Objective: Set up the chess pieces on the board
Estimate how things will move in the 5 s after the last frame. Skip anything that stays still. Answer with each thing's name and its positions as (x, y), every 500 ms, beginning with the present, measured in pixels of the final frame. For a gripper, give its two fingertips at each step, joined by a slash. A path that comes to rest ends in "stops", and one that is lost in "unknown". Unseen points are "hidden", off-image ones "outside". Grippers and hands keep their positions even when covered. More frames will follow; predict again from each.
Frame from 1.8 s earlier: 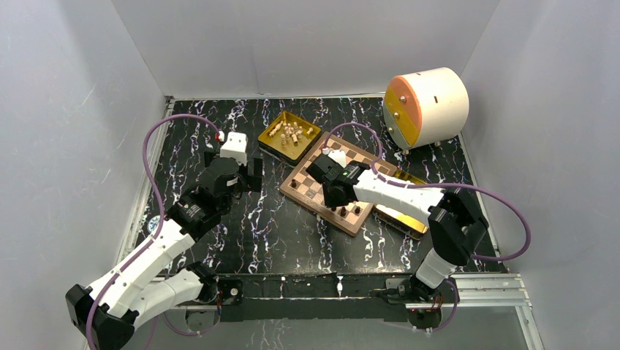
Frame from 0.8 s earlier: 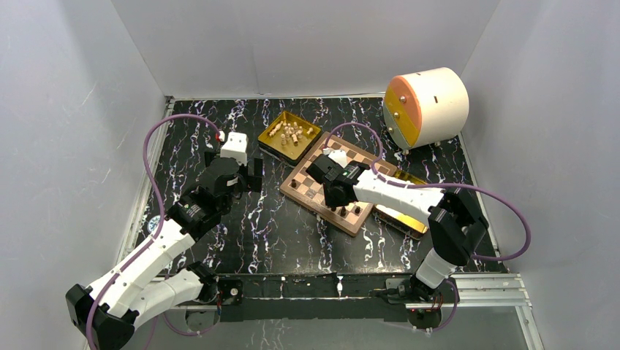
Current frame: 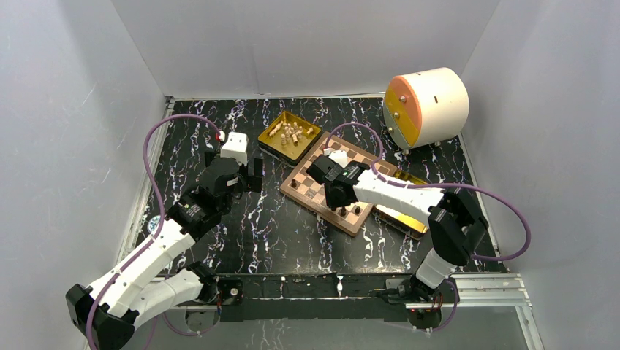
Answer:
robot's left gripper: (227, 164)/(258, 169) (227, 164)/(258, 169) (227, 164)/(258, 169) (227, 164)/(258, 169) (227, 164)/(258, 169) (227, 164)/(258, 169) (227, 164)/(258, 169) (238, 168)/(268, 175) (256, 175)/(284, 184) (253, 185)/(280, 195) (250, 182)/(277, 191)
robot's right gripper: (336, 203)/(339, 203) (331, 202)/(338, 201) (333, 204)/(337, 203) (334, 204)/(337, 203) (333, 204)/(337, 203) (333, 204)/(337, 203) (331, 203)/(339, 202) (337, 188)/(348, 187) (388, 168)/(398, 170) (409, 169)/(416, 172) (407, 176)/(413, 179)

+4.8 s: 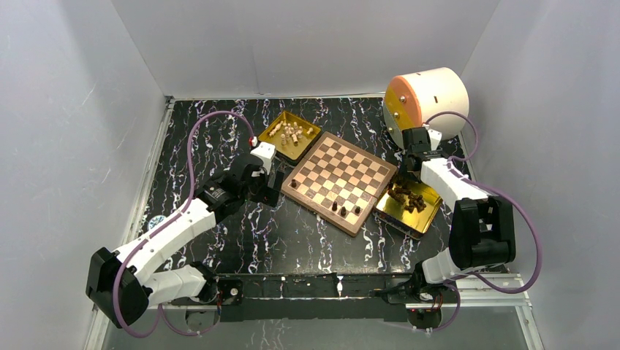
dark chess piece: (398, 189) (398, 189) (400, 188) (403, 184) (396, 174) (364, 175) (326, 187) (315, 188) (312, 191) stops
robot's left gripper: (250, 182)/(277, 192) (249, 181)/(276, 191) (249, 181)/(276, 191) (249, 181)/(276, 191) (248, 181)/(276, 191) (243, 177)/(271, 186) (240, 176)/(268, 184) stops
robot's right gripper: (407, 174)/(413, 177) (406, 178)/(412, 181) (407, 179)/(410, 180) (410, 178)/(413, 179) (404, 166)/(408, 168) (360, 169)/(363, 170) (326, 181)/(329, 181) (314, 182)/(317, 182) (310, 187)/(313, 186) stops

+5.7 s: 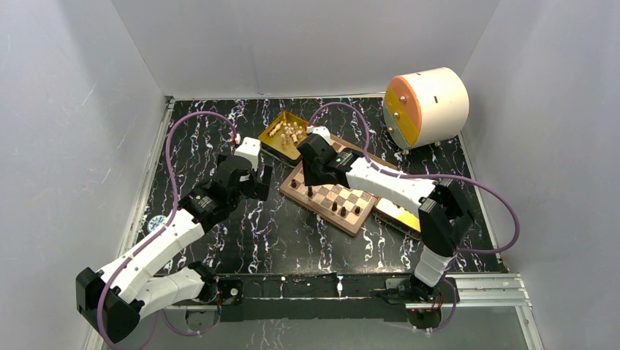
dark chess piece: (310, 192) (310, 192) (310, 192) (310, 192) (316, 196) (322, 200) stops
robot's right gripper: (308, 180)/(319, 178) (306, 182)/(314, 180) (306, 183)/(313, 182) (308, 186)/(313, 185) (311, 187)/(314, 187) (322, 196)/(325, 195) stops

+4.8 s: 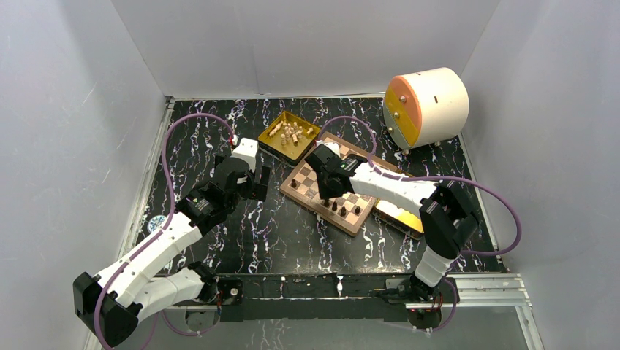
robot's left gripper: (234, 174)/(263, 181) (234, 174)/(263, 181) (234, 174)/(264, 181) (248, 184)/(276, 193) (244, 177)/(272, 185) stops
robot's right gripper: (325, 195)/(329, 195) (326, 195)/(329, 195) (322, 195)/(332, 193) (344, 173)/(354, 173) (390, 179)/(396, 181) (406, 181)/(411, 184) (419, 184)/(425, 187) (422, 193)/(427, 196) (421, 194)/(424, 196) (421, 195)/(423, 196) (425, 186)/(427, 187)

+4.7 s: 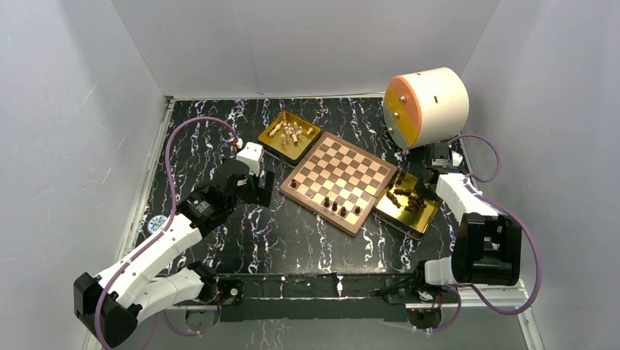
dark chess piece: (419, 200) (418, 187) (398, 178) (376, 168) (362, 160) (356, 161) (349, 174) (344, 183) (339, 187) stops
robot's left gripper: (243, 179)/(271, 188) (243, 179)/(271, 188) (244, 180)/(271, 188) (279, 168)/(298, 168) (317, 167)/(329, 161) (326, 159)/(337, 157) (303, 166)/(319, 170) (285, 167)/(302, 172) (277, 170)/(295, 174) stops
robot's right gripper: (422, 195)/(424, 196) (422, 184)/(424, 185) (403, 173)/(405, 174) (379, 162)/(381, 163) (364, 151)/(366, 152) (357, 153)/(358, 154) (349, 169)/(351, 170) (343, 178)/(345, 178) (334, 182)/(342, 182) (337, 178)/(342, 176) (337, 186)/(345, 184)

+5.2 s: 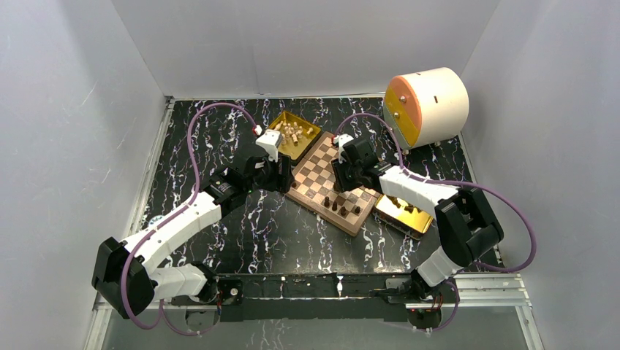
dark chess piece: (337, 188) (337, 188) (337, 188) (337, 187) (335, 186) (334, 184) (331, 180) (329, 179) (324, 181) (318, 188) (314, 189)
robot's left gripper: (275, 173)/(293, 178) (275, 175)/(293, 179) (276, 176)/(292, 180) (280, 180)/(295, 184) (288, 175)/(301, 177) (299, 165)/(310, 165) (291, 159)/(301, 157) (297, 160)/(306, 161) (303, 166)/(307, 180) (313, 182)/(312, 201) (313, 185)/(312, 203)
robot's right gripper: (337, 186)/(343, 183) (339, 188)/(345, 186) (339, 188)/(342, 186) (339, 189)/(341, 188) (339, 188)/(341, 187) (336, 184)/(337, 183) (334, 177)/(336, 176) (332, 173)/(334, 172) (326, 184)/(327, 183) (320, 189)/(321, 189) (315, 191)/(317, 191)

